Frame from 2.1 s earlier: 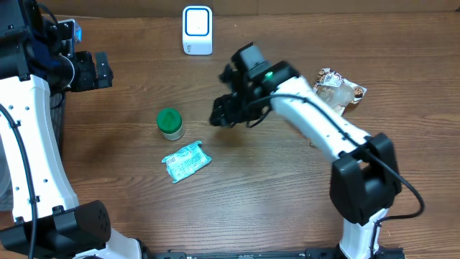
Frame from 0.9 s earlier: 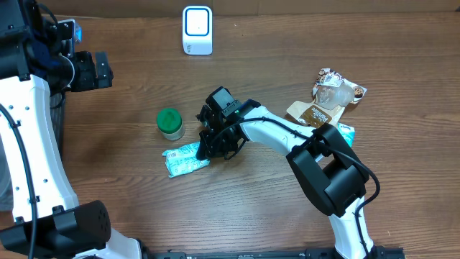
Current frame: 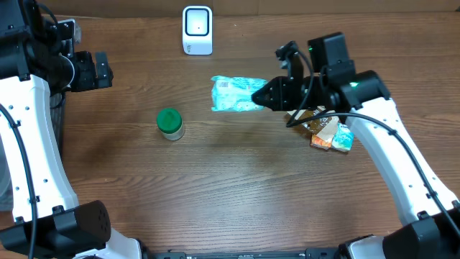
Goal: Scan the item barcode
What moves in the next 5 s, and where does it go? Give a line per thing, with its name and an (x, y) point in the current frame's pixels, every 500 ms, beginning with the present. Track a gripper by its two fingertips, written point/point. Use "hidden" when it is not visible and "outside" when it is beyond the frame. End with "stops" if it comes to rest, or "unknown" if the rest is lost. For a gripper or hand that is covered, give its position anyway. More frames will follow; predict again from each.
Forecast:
teal wipes packet: (239, 94) (245, 94) hidden hidden hidden hidden (202, 5) hidden (272, 37) (313, 68) (341, 94)
robot's right gripper: (255, 104)/(255, 104) (261, 104)/(261, 104) (265, 99)/(265, 99) outside outside (216, 1)/(216, 0) (208, 5)/(208, 5) (215, 10)/(215, 10) (277, 37)/(278, 37) (330, 80)/(330, 80) (354, 100)/(354, 100)

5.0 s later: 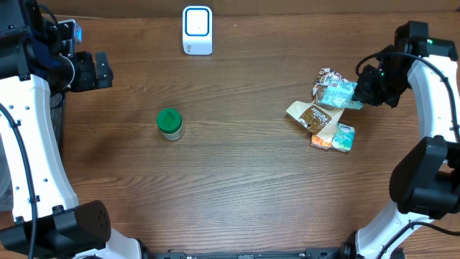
teal wipes packet: (341, 94) (341, 107) (346, 107) stops
green-lidded jar: (170, 124) (170, 124) (170, 124) (170, 124) (170, 124) (170, 124) hidden hidden (190, 126) (211, 128) (219, 123)
robot's right gripper: (354, 100)/(354, 100) (349, 117)/(361, 122) (335, 73)/(360, 83) (220, 68)/(251, 60) (162, 114)/(189, 95) (156, 129)/(179, 107) (160, 129)/(178, 111) (162, 127)/(176, 113) (176, 132)/(188, 116) (203, 136)/(208, 118) (213, 135)/(208, 114)

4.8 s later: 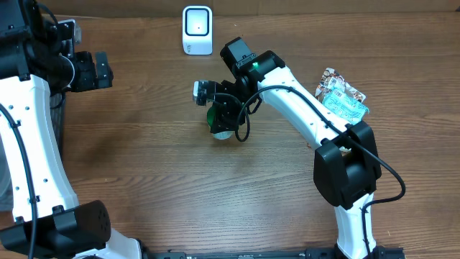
green-lidded jar: (221, 123) (216, 123) (214, 122) (214, 122) (214, 122) (215, 122) (218, 121) (222, 120) (225, 119) (231, 118) (223, 124)
robot's right gripper: (214, 133)/(212, 113) (213, 136)/(205, 115) (201, 124)/(204, 94) (207, 102)/(234, 90) (200, 104)/(229, 99) (205, 116)/(232, 113) (210, 123)/(234, 121) (214, 129)/(232, 127) (219, 120)/(237, 121) (226, 120)/(244, 120) (217, 129)/(231, 119)

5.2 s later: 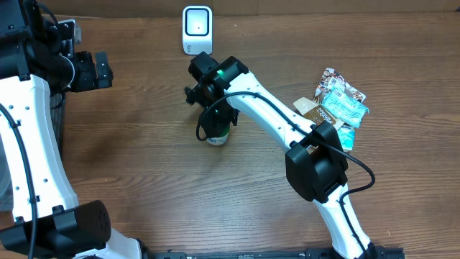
green-lidded jar: (218, 129) (220, 126) hidden (221, 124) (221, 124) (221, 124) (221, 124) (222, 124) (227, 127) (214, 106) (226, 83)
robot's right gripper: (213, 136)/(222, 122) (222, 137)/(215, 120) (226, 142)/(210, 114) (208, 126)/(228, 99) (224, 113)/(255, 102) (213, 107)/(242, 101) (207, 123)/(236, 116) (212, 125)/(236, 120) (219, 128)/(238, 123) (207, 103)/(225, 98) (225, 76)/(235, 81)

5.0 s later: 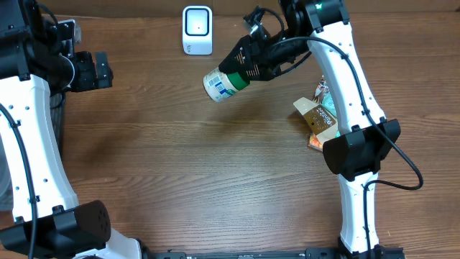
green-lidded jar: (226, 83) (228, 78) (232, 71) (208, 45) hidden (203, 1) (202, 1) (216, 28) (241, 68) (274, 107) (290, 105)
brown and cream snack pouch: (330, 106) (330, 106) (330, 106) (330, 106) (330, 106) (330, 106) (330, 106) (330, 106) (330, 106) (331, 106) (339, 106)
robot's right gripper: (225, 76)/(235, 81) (229, 70)/(238, 76) (238, 71)/(249, 71) (204, 42)/(223, 30) outside (194, 12)/outside (194, 12)/outside (197, 25)/(209, 7) (234, 93)/(250, 79) (266, 107)/(282, 97) (281, 104)/(301, 95)

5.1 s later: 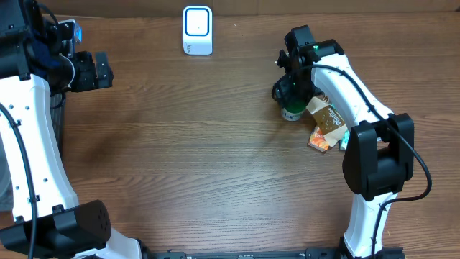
robot's right gripper: (280, 105)/(303, 95) (277, 90)/(309, 78) (290, 92)/(328, 75) (285, 99)/(321, 83) (288, 98)/(326, 82) (305, 93)/(347, 70) (304, 132)/(344, 108) (302, 155)/(338, 136) (298, 162)/(332, 145) stops

